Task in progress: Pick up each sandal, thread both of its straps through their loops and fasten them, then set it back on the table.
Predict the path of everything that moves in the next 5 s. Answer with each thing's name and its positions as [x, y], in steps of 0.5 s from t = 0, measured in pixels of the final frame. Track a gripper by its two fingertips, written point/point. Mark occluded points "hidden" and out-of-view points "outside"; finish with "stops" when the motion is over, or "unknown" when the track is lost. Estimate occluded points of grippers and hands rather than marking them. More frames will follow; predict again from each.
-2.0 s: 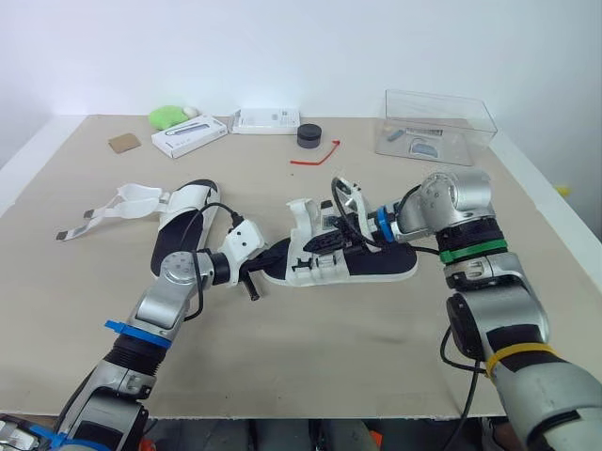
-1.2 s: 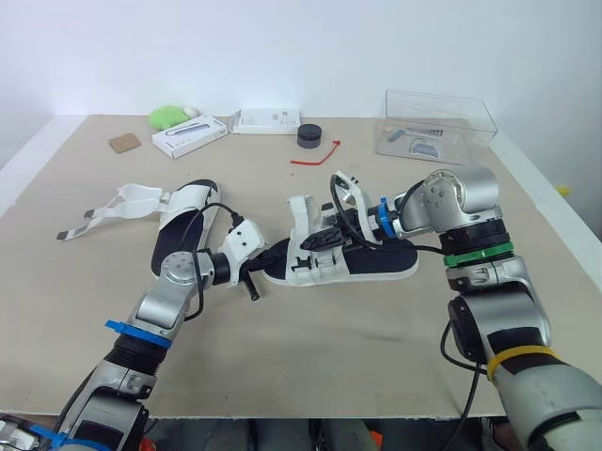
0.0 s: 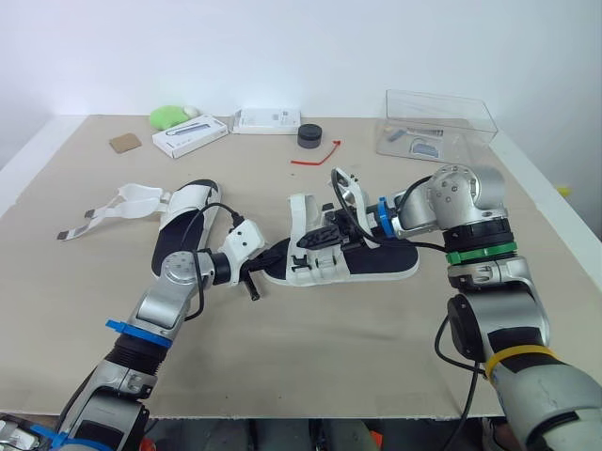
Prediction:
right gripper: [295, 245]/[300, 241] [299, 252]/[303, 249] [299, 260]/[303, 256] [300, 266]/[304, 263] [298, 266]/[302, 262] [293, 267]/[298, 263] [290, 242]/[295, 235] [295, 250]/[299, 247] [299, 273]/[307, 265] [302, 295]/[320, 276] [298, 295]/[308, 285]

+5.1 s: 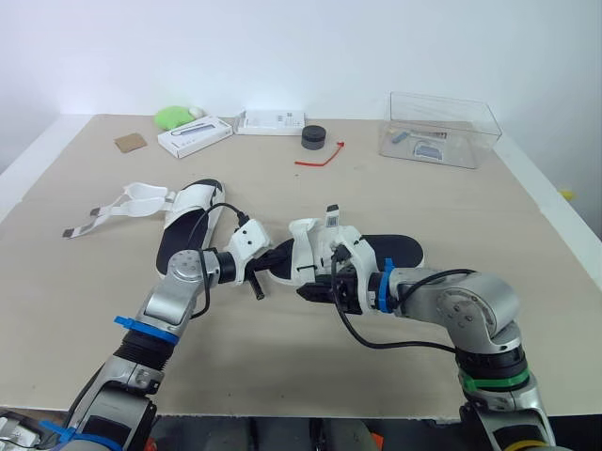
left gripper: [288, 256]/[283, 263] [289, 259]/[284, 266] [291, 259]/[286, 266] [290, 259]/[285, 266] [289, 258]/[284, 265] [288, 258]/[284, 265] [289, 259]/[285, 265] [291, 260]/[287, 266] [291, 260]/[286, 267] [288, 264]/[284, 266] [277, 284]/[276, 264]
right gripper: [296, 291]/[303, 287] [309, 334]/[313, 328] [320, 350]/[332, 317] [308, 270]/[325, 309] [290, 296]/[306, 317] [282, 279]/[289, 288] [288, 250]/[292, 251] [300, 229]/[308, 222] [300, 220]/[319, 199] [303, 226]/[307, 220] [325, 239]/[326, 223]

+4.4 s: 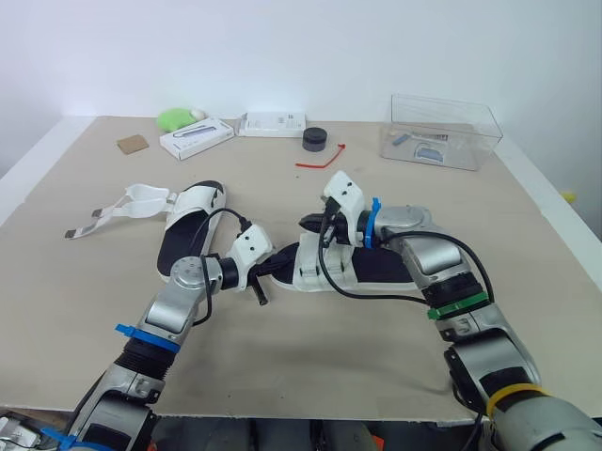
black and white sandal: [343, 260] [342, 260] [340, 260] [339, 260] [337, 259] [365, 248] [401, 235] [413, 228] [409, 227] stops
black and white sandal: [169, 224] [169, 224] [169, 224] [169, 224] [169, 224] [169, 224] [169, 224] [169, 224] [169, 224] [176, 222] [188, 220]
left gripper: [291, 260]/[286, 267] [279, 280]/[277, 265] [267, 299]/[269, 262] [263, 310]/[266, 263] [263, 314]/[268, 265] [273, 302]/[271, 257] [286, 287]/[275, 245] [267, 262]/[244, 232] [228, 231]/[191, 218] [217, 218]/[181, 212] [224, 217]/[200, 212]
right gripper: [298, 224]/[303, 220] [321, 237]/[322, 223] [343, 249]/[341, 225] [352, 252]/[352, 228] [353, 247]/[357, 231] [375, 243]/[388, 226] [401, 238]/[425, 220] [379, 242]/[402, 217] [324, 250]/[337, 214] [300, 251]/[310, 211] [298, 247]/[308, 208]

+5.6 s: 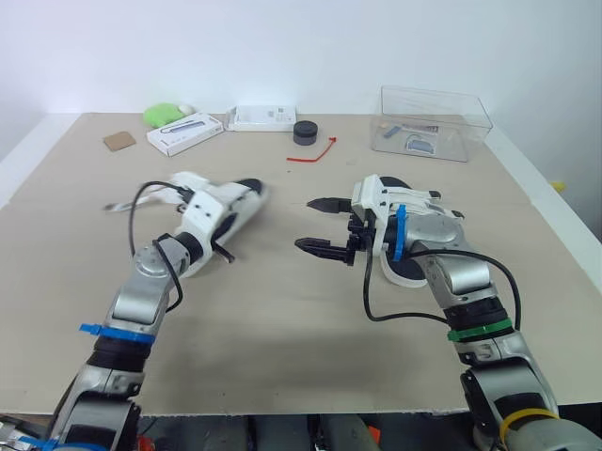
black and white sandal: [201, 218] [260, 280] [256, 285] [253, 287] [253, 285] [254, 283] stops
left gripper: [232, 217]/[224, 212] [271, 312]/[266, 308] [268, 323]/[263, 319] [264, 325]/[261, 320] [259, 337]/[254, 312] [254, 350]/[248, 304] [244, 338]/[240, 288] [236, 316]/[235, 270] [247, 277]/[242, 253] [257, 238]/[250, 236] [265, 209]/[256, 220]
right gripper: [294, 243]/[306, 204] [301, 246]/[311, 208] [305, 254]/[315, 216] [305, 255]/[314, 217] [306, 255]/[315, 218] [307, 256]/[317, 219] [308, 266]/[313, 243] [307, 277]/[308, 269] [305, 281]/[307, 277] [302, 285]/[306, 286] [301, 288]/[305, 291]

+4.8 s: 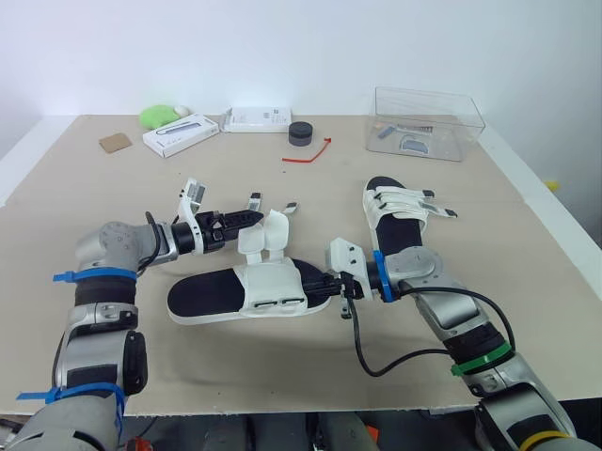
left gripper: [263, 215]/[254, 225] [267, 199]/[258, 211] [263, 192]/[257, 201] [257, 187]/[254, 192] [266, 233]/[260, 239] [275, 278]/[266, 287] [272, 256]/[257, 291] [277, 280]/[262, 298] [281, 304]/[268, 304] [286, 329]/[274, 310] [266, 265]/[259, 261]

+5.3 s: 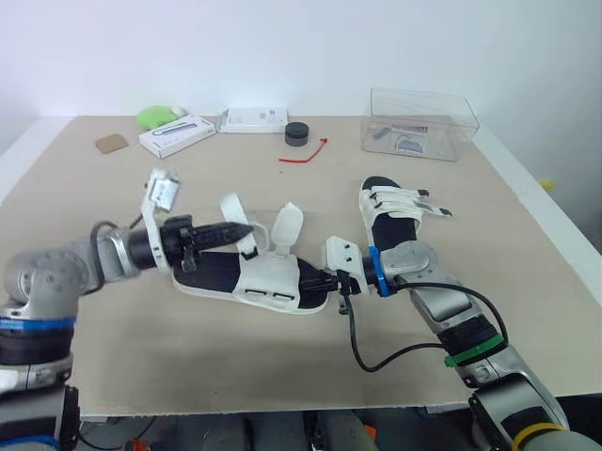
left gripper: [254, 227]/[250, 232] [265, 259]/[261, 262] [265, 261]/[260, 264] [264, 262]/[260, 265] [269, 269]/[264, 271] [269, 271]/[264, 272] [269, 278]/[263, 280] [274, 293]/[268, 295] [274, 292]/[268, 294] [278, 280]/[272, 283] [278, 289]/[272, 292]

